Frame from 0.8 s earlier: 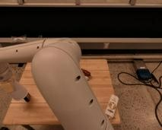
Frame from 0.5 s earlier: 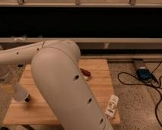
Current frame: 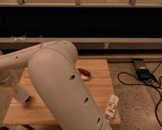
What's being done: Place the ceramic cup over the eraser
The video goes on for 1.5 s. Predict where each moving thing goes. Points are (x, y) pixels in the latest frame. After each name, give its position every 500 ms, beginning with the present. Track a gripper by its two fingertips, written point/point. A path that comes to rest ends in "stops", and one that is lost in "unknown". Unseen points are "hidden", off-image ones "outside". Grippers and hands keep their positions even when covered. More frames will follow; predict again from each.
white ceramic cup: (21, 93) (23, 96) (29, 94) (29, 94)
robot's right gripper: (17, 85)/(15, 98) (18, 84)/(15, 103) (20, 85)/(16, 103) (20, 81)/(17, 99)

